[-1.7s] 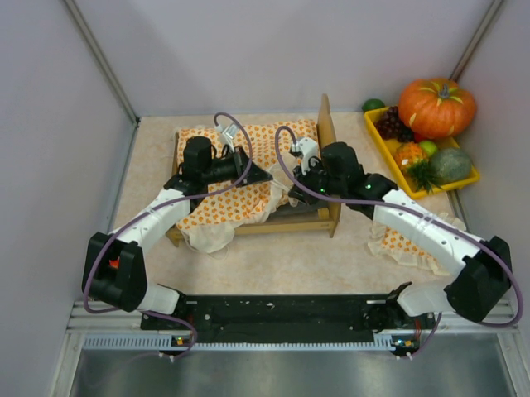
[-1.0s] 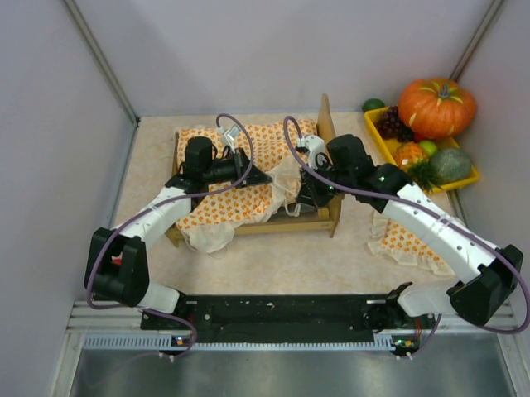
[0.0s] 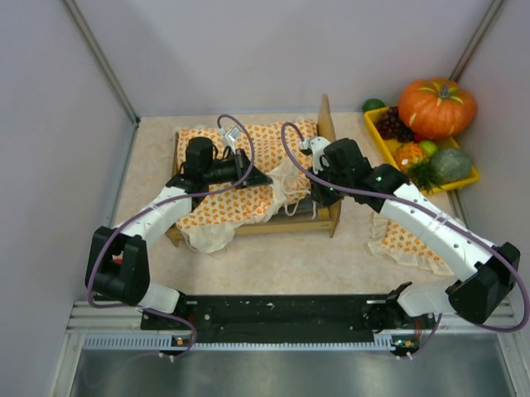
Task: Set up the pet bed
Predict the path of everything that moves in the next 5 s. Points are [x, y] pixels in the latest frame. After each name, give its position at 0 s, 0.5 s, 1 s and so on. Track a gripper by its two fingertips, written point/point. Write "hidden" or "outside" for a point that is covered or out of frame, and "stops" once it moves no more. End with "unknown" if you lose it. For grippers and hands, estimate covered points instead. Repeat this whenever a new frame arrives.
robot's left gripper: [271, 180]/[271, 180] [272, 179]/[272, 179] [272, 180]/[272, 180] [272, 180]/[272, 180] [272, 180]/[272, 180] [272, 180]/[272, 180] [272, 181]/[272, 181] [271, 185]/[274, 184] [264, 194]/[269, 193] [257, 214]/[264, 215] [270, 244]/[276, 246]
robot's right gripper: [312, 197]/[312, 197] [306, 196]/[309, 194] [298, 206]/[305, 203] [281, 209]/[287, 206] [278, 206]/[285, 204] [280, 206]/[281, 206] [279, 222]/[279, 222] [286, 233]/[286, 233] [293, 243]/[300, 239] [306, 273]/[314, 267] [318, 232]/[335, 228]

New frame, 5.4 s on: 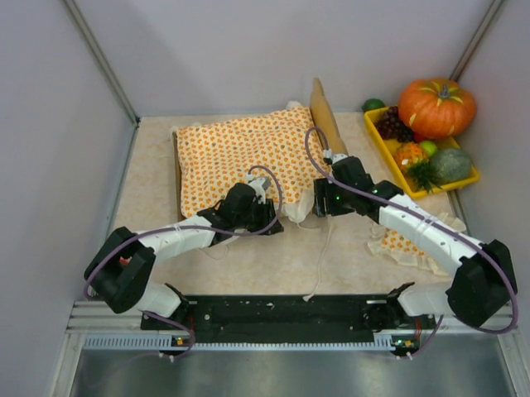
robot's left gripper: [276, 228]/[283, 229] [274, 226]/[280, 227] [272, 228]/[278, 228] [270, 228]/[277, 229] [268, 221]/[274, 221] [267, 221]/[273, 221] [271, 235]/[282, 237] [284, 236]/[295, 239] [299, 234]/[310, 236] [310, 231]/[321, 233] [316, 216]/[324, 216]
robot's right gripper: [314, 210]/[330, 207] [305, 239]/[318, 235] [292, 225]/[306, 224] [295, 220]/[295, 220] [308, 246]/[308, 246] [316, 274]/[316, 274] [319, 266]/[320, 266] [316, 263]/[317, 262] [324, 258]/[326, 257] [324, 258]/[326, 258] [335, 249]/[341, 250]

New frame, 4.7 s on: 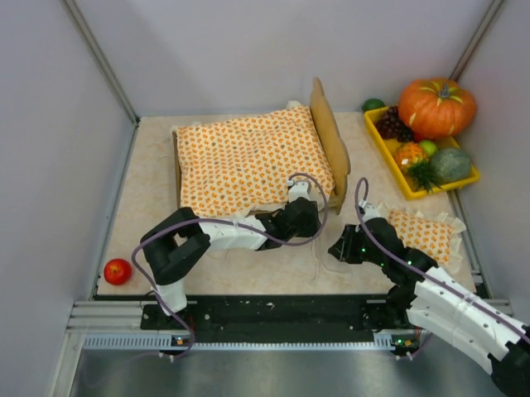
robot's left gripper: [310, 225]/[321, 225] [321, 213]/[325, 213] [315, 221]/[325, 221] [312, 212]/[324, 211] [310, 212]/[318, 212] [313, 213]/[313, 213] [314, 213]/[314, 213] [315, 215]/[315, 215] stops
robot's right gripper: [330, 250]/[335, 250] [336, 251]/[342, 251] [336, 252]/[342, 252] [335, 252]/[341, 253] [334, 255]/[341, 256] [330, 264]/[336, 265] [336, 267]/[346, 270] [344, 268]/[353, 275] [345, 271]/[354, 278] [346, 272]/[350, 276] [346, 265]/[346, 265]

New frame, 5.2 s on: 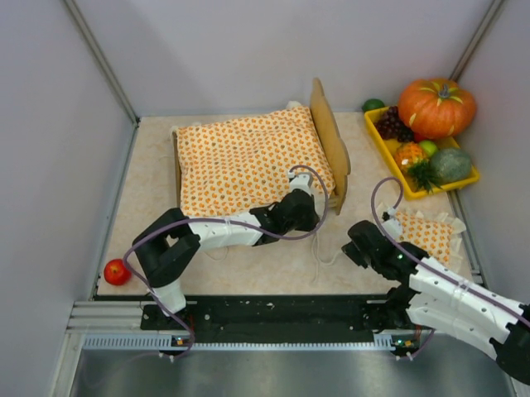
robot's left gripper: [318, 219]/[318, 219] [315, 225]/[315, 225] [317, 233]/[317, 233] [317, 234]/[317, 234] [309, 233]/[318, 236] [293, 237]/[304, 238] [300, 235]/[308, 236] [302, 236]/[310, 236] [302, 236]/[311, 236] [302, 233]/[311, 233] [301, 232]/[309, 232]
robot's right gripper: [344, 247]/[345, 247] [346, 231]/[346, 231] [325, 224]/[325, 224] [309, 218]/[309, 218] [306, 221]/[306, 221] [308, 228]/[308, 229] [305, 229]/[305, 229] stops

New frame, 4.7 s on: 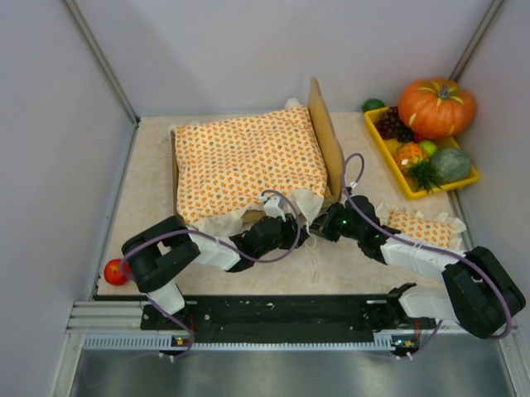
robot's left gripper: [302, 232]/[309, 232] [299, 231]/[307, 231] [303, 229]/[306, 230] [304, 223]/[304, 223] [300, 230]/[300, 230] [293, 235]/[293, 235] [290, 240]/[290, 240] [288, 240]/[288, 240] [288, 238]/[288, 238] [299, 231]/[299, 231] [307, 240]/[307, 240]
robot's right gripper: [304, 227]/[304, 227] [304, 226]/[304, 226] [303, 226]/[303, 226] [303, 227]/[306, 229] [318, 224]/[327, 227] [318, 250]/[326, 250] [313, 258]/[321, 256] [311, 260]/[313, 259] [321, 256]/[321, 256] [353, 233]/[353, 233] [368, 200]/[368, 200]

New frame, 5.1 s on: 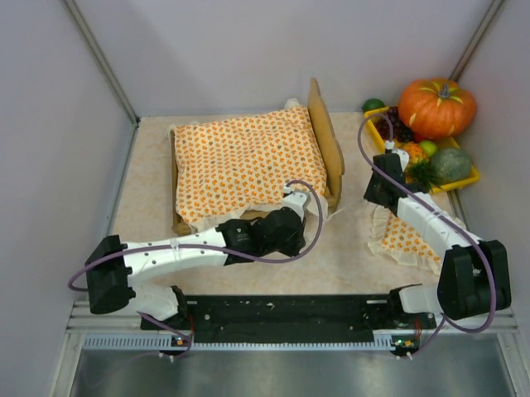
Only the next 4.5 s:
wooden pet bed frame: [259, 162] [259, 162] [259, 162] [259, 162] [259, 162] [259, 162] [259, 162] [259, 162] [265, 157] [269, 158]
large orange-patterned mattress with ties: [248, 166] [248, 166] [248, 166] [248, 166] [248, 166] [248, 166] [248, 166] [248, 166] [256, 162] [261, 165]
robot's left gripper: [304, 243]/[304, 243] [284, 254]/[284, 254] [271, 253]/[271, 253] [270, 246]/[270, 246] [270, 245]/[271, 245] [263, 240]/[290, 243] [252, 235]/[280, 238] [227, 231]/[256, 231] [187, 209]/[218, 204] [165, 204]/[193, 194]
robot's right gripper: [372, 195]/[372, 195] [369, 173]/[369, 173] [371, 163]/[371, 163] [389, 162]/[389, 162] [382, 174]/[382, 174] [345, 231]/[353, 232] [347, 171]/[365, 174] [334, 164]/[348, 165] [348, 151]/[349, 151] [354, 142]/[356, 141]

